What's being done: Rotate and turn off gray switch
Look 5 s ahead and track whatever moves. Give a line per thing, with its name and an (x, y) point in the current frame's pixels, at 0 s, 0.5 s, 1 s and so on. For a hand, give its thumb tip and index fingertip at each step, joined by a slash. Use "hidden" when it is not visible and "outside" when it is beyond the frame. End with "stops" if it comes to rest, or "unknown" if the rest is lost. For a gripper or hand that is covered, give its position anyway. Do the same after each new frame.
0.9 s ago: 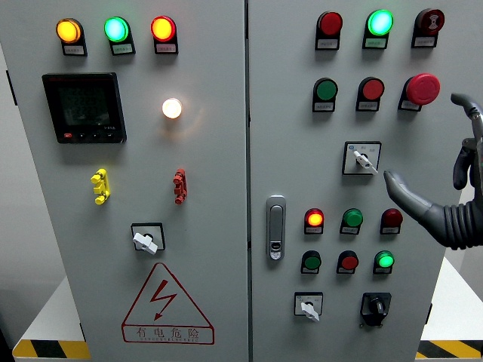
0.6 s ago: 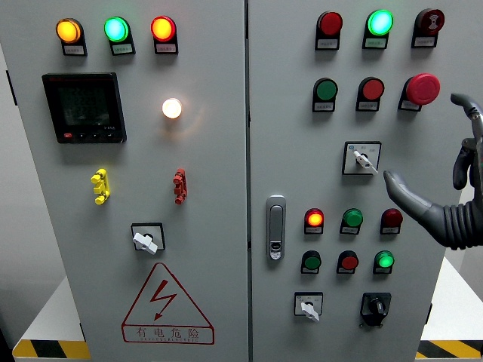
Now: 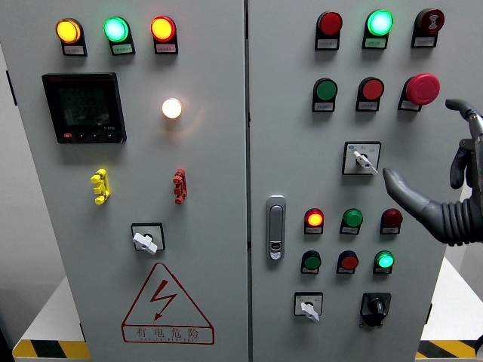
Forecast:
gray robot hand: (386, 170)/(448, 103) (372, 170)/(414, 141) (353, 176)/(390, 164) (342, 177)/(379, 167) (339, 175)/(375, 165) (339, 175)/(374, 167) (343, 170)/(373, 168) (354, 162)/(373, 168) (355, 159)/(372, 167) (357, 157)/(373, 167) (363, 154)/(375, 168)

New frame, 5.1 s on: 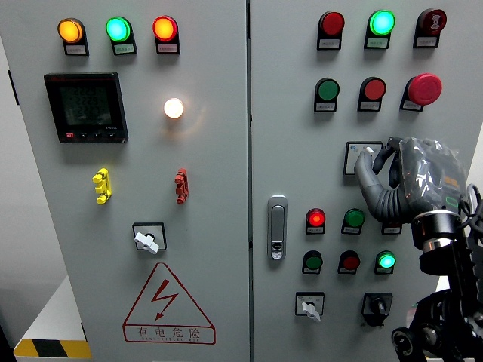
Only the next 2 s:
gray robot hand: (365, 153)/(375, 169) (385, 151)/(387, 155) (383, 164)/(399, 141) (384, 185)/(426, 118) (393, 192)/(450, 102)

